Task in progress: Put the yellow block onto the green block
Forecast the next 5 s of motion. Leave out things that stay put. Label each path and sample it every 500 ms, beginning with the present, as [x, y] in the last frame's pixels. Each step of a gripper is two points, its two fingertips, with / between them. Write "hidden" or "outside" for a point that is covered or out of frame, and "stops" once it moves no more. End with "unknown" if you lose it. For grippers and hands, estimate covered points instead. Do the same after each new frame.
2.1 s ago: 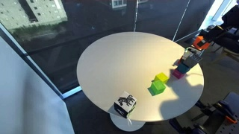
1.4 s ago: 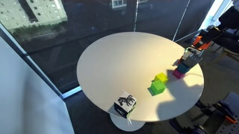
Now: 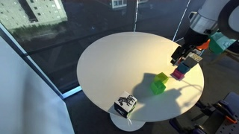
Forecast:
yellow translucent block: [161, 79] [161, 79] [161, 79] [161, 79] [161, 79] [161, 79] [162, 78] [162, 77] [162, 74] [162, 71] [163, 70]
gripper: [183, 57]/[173, 64] [181, 67]/[170, 73] [176, 69]/[165, 76] [171, 69]/[160, 76] [168, 69]/[158, 76] [167, 71]/[157, 77] [167, 72]/[157, 78] [164, 73]/[158, 77] [164, 70]/[158, 74] [165, 66]/[158, 70] [165, 65]/[159, 69]

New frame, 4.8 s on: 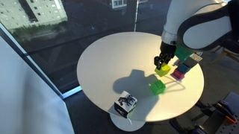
yellow translucent block: [163, 70] [163, 71] [164, 74] [164, 76] [164, 79] [164, 81] stops
gripper: [165, 65]/[159, 69] [165, 66]/[158, 70] [167, 68]/[160, 73] [166, 70]/[159, 75] [167, 72]/[161, 78] [167, 75]/[160, 80] [166, 76]/[160, 82] [167, 75]/[158, 83] [168, 71]/[157, 81] [170, 65]/[159, 74] [181, 58]/[170, 66]

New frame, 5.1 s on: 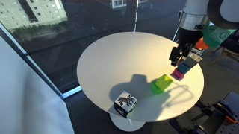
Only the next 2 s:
gripper: [185, 57]/[174, 65] [207, 53]/[196, 62] [229, 44]/[216, 55] outside/[227, 45] outside/[230, 45]

